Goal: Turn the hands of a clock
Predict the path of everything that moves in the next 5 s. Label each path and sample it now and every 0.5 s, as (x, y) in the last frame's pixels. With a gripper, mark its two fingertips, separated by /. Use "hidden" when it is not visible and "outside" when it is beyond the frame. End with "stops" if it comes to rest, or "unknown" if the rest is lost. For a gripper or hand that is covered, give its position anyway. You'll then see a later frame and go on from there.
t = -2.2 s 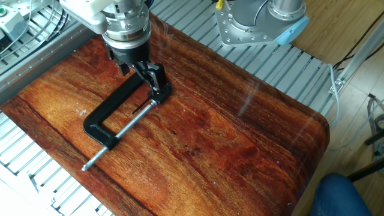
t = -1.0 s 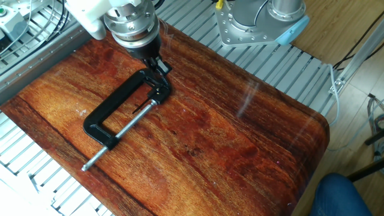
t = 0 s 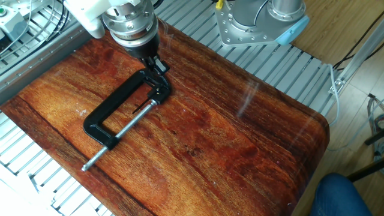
gripper: (156, 72)/(155, 72) (153, 76)/(152, 75) (149, 80)/(149, 80) (143, 88)/(142, 88) (142, 97)/(142, 96) (143, 103)/(142, 103) (143, 109)/(143, 109) (145, 113)/(144, 113) (144, 114)/(143, 114) (143, 111)/(143, 111) (143, 107)/(143, 107)

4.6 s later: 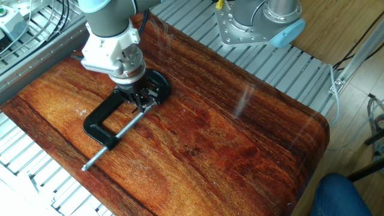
thin black clock hand: (145, 101) (142, 99) (141, 97) (141, 95) (140, 92) (140, 91) (140, 91) (140, 91) (140, 91) (141, 89) (142, 86)
gripper: (143, 111)/(143, 111) (143, 107)/(143, 107) (140, 103)/(140, 103) (140, 102)/(140, 102) (140, 98)/(140, 98) (141, 93)/(141, 93) (138, 97)/(138, 97) (134, 103)/(134, 103) (133, 102)/(133, 102) (135, 95)/(135, 95) (139, 89)/(139, 89)

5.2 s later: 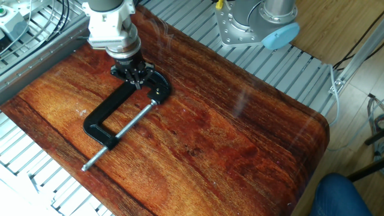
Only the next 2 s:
gripper: (140, 88)/(140, 88) (140, 86)/(140, 86) (130, 82)/(130, 82) (134, 93)/(134, 93) (146, 110)/(146, 110)

